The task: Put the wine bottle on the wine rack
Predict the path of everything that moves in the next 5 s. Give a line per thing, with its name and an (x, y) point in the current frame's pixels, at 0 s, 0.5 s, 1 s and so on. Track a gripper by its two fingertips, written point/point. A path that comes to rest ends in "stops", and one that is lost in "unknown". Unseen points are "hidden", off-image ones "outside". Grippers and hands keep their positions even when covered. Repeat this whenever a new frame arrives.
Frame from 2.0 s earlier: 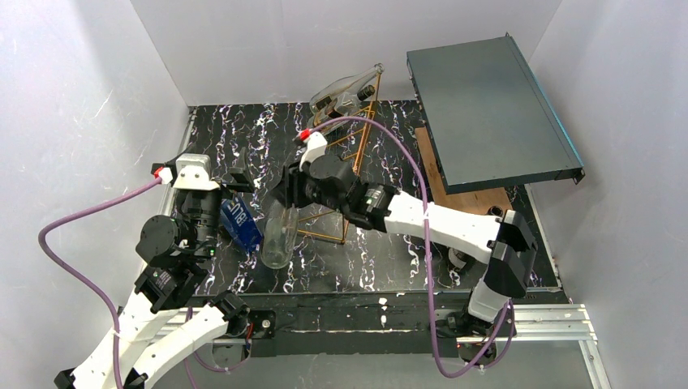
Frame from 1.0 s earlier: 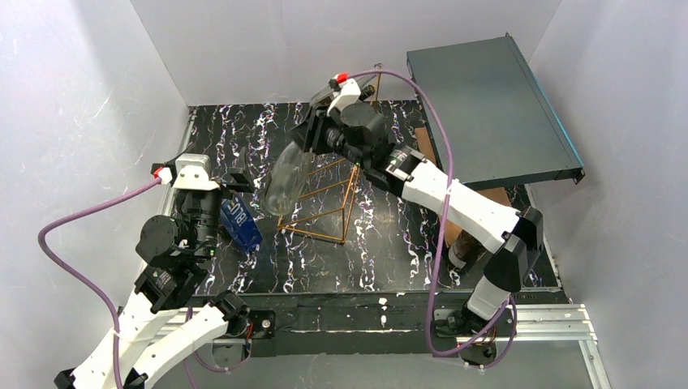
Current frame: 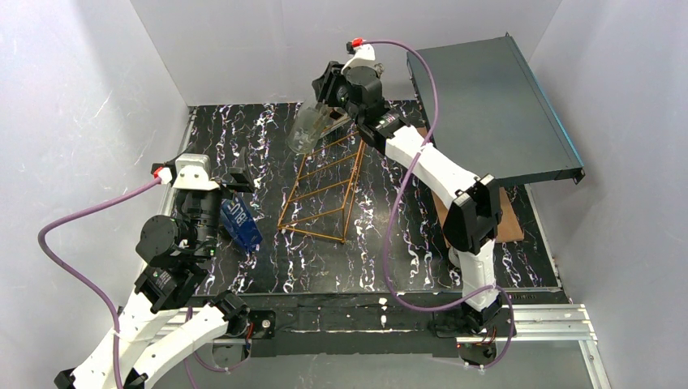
clear glass bottle: (311, 124) (315, 126) (316, 125) (315, 128) (315, 135) (317, 134) (320, 132) (323, 131) (327, 131) (331, 131) (334, 131)
robot's right gripper: (314, 80)/(328, 82) (315, 85)/(329, 85) (316, 84)/(330, 85) (313, 96)/(326, 95) (312, 107)/(325, 105) (316, 105)/(335, 104) (321, 100)/(345, 98) (332, 96)/(359, 94) (350, 101)/(380, 96) (403, 123)/(438, 118) (459, 163)/(496, 163)

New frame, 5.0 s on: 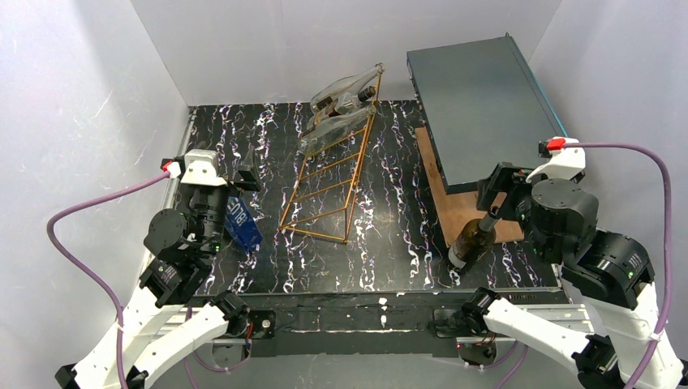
brown wine bottle with label: (472, 241) (472, 241) (472, 241) (471, 241) (464, 240) (441, 235) (408, 213) (403, 173) (382, 136) (364, 113) (343, 124)
robot's left gripper: (203, 139)/(249, 144) (205, 139)/(251, 145) (207, 138)/(253, 145) (211, 138)/(256, 144) (212, 138)/(258, 144) (212, 138)/(257, 144) (218, 138)/(263, 146) (220, 138)/(264, 146) (221, 138)/(265, 146) (218, 138)/(263, 147) (214, 139)/(259, 147)
robot's right gripper: (478, 179)/(516, 184) (473, 205)/(510, 213) (472, 207)/(506, 218) (474, 208)/(500, 217) (479, 212)/(493, 216) (432, 204)/(445, 202) (407, 174)/(419, 169) (394, 131)/(408, 126) (380, 90)/(395, 87) (363, 58)/(378, 56) (340, 76)/(353, 74)

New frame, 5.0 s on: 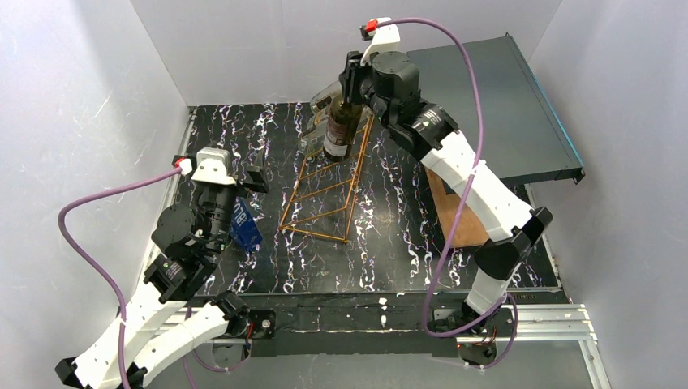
brown wine bottle with label: (342, 125) (332, 127) (323, 134) (315, 141) (309, 143) (304, 145) (309, 149) (317, 152) (324, 154) (333, 155) (334, 155)
robot's right gripper: (343, 75)/(356, 73) (329, 81)/(342, 80) (317, 97)/(329, 95) (306, 109)/(317, 106) (299, 107)/(310, 104) (298, 112)/(309, 109) (308, 120)/(319, 118) (320, 128)/(331, 125) (333, 131)/(352, 129) (346, 128)/(368, 129) (357, 129)/(383, 132)

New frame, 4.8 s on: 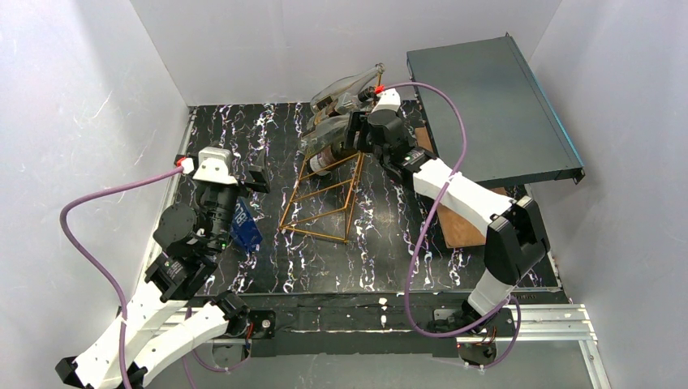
robot's left gripper: (217, 138)/(262, 147) (220, 138)/(265, 147) (221, 138)/(265, 147) (220, 138)/(265, 147) (220, 138)/(265, 147) (220, 138)/(265, 147) (220, 138)/(265, 147) (222, 139)/(266, 148) (184, 128)/(233, 133) (109, 193)/(146, 194) (137, 193)/(176, 194)
robot's right gripper: (348, 131)/(373, 132) (360, 127)/(382, 130) (362, 128)/(372, 130) (360, 131)/(369, 134) (358, 131)/(367, 134) (358, 132)/(370, 135) (359, 132)/(381, 135) (361, 130)/(389, 131) (338, 131)/(366, 129) (270, 157)/(299, 142) (224, 174)/(255, 154)

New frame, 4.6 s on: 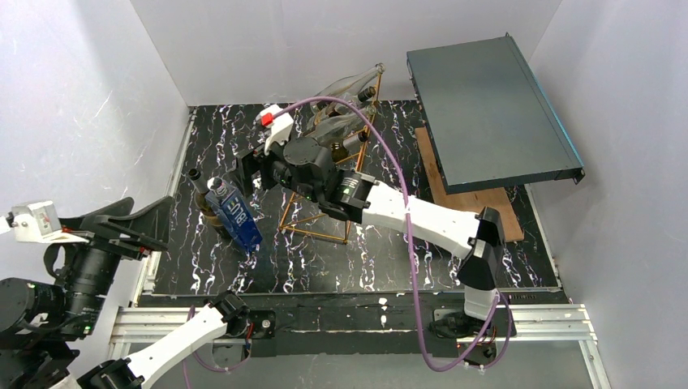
square blue bottle: (235, 217) (235, 217) (235, 217) (235, 217) (235, 217) (235, 217) (235, 217) (239, 213) (245, 203) (255, 189) (264, 176)
robot's right gripper: (228, 172)/(258, 153) (204, 190)/(234, 169) (206, 196)/(228, 179) (207, 196)/(226, 180) (203, 196)/(225, 177) (206, 189)/(218, 179) (206, 188)/(218, 177) (217, 174)/(229, 165) (227, 161)/(239, 152) (241, 144)/(253, 137) (244, 123)/(257, 116)

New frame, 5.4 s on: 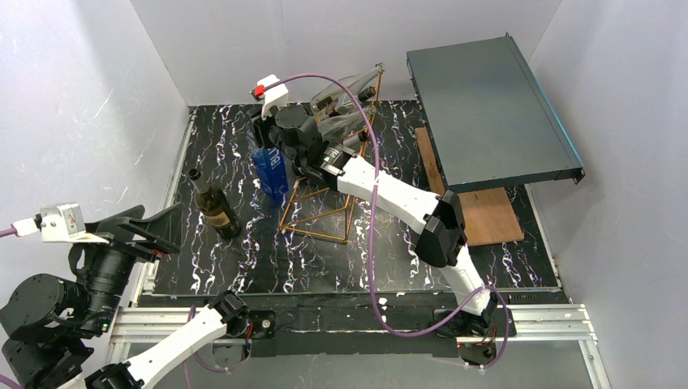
square blue bottle: (270, 168) (286, 163) (296, 165) (304, 165) (311, 168) (317, 170) (320, 170) (323, 172) (323, 172) (320, 173) (317, 173)
robot's left gripper: (142, 201)/(181, 201) (145, 201)/(184, 200) (147, 200)/(185, 199) (148, 199)/(186, 198) (152, 197)/(190, 196) (155, 196)/(193, 196) (158, 196)/(196, 195) (161, 196)/(198, 195) stops
robot's right gripper: (251, 121)/(264, 114) (271, 117)/(284, 111) (282, 119)/(296, 114) (294, 123)/(307, 118) (313, 134)/(325, 129) (324, 139)/(336, 134) (336, 141)/(347, 138) (342, 145)/(353, 143) (342, 146)/(353, 144) (340, 149)/(351, 146) (337, 150)/(358, 145)

